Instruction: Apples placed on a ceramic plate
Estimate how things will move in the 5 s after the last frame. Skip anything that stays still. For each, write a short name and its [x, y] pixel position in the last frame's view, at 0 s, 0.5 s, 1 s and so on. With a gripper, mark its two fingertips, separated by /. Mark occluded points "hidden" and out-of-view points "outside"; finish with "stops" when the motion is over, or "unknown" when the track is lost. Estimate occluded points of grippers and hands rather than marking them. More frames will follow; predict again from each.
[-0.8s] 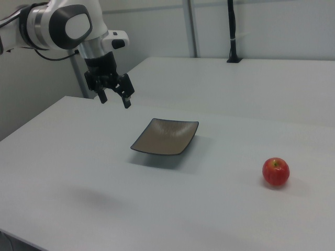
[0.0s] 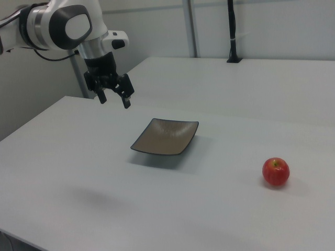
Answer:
red apple: [276, 172] [276, 172] [276, 172] [276, 172] [276, 172] [276, 172] [276, 172] [276, 172] [276, 171] [271, 150] [251, 130]
gripper: [128, 107]/[106, 103] [136, 111]/[111, 109] [174, 99]/[147, 98] [248, 126]/[219, 127] [285, 154]/[255, 154] [292, 169]/[263, 167] [291, 172]/[262, 170] [291, 175]/[265, 174] [290, 175]/[266, 175] [292, 159]/[268, 160] [262, 120]/[239, 121]

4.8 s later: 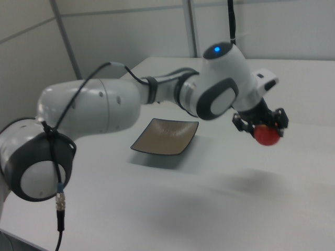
red apple: [266, 132] [229, 127] [192, 122] [167, 120] [167, 125] [167, 130] [167, 133] stops
gripper: [282, 135]/[258, 137] [228, 110]/[205, 110] [190, 114]/[170, 113] [179, 126]/[160, 125] [179, 133]/[162, 133] [177, 135]/[160, 137] [178, 135]/[160, 136] [180, 136]/[160, 137] [170, 117]/[149, 119] [129, 96]/[108, 92] [107, 104]/[87, 97]

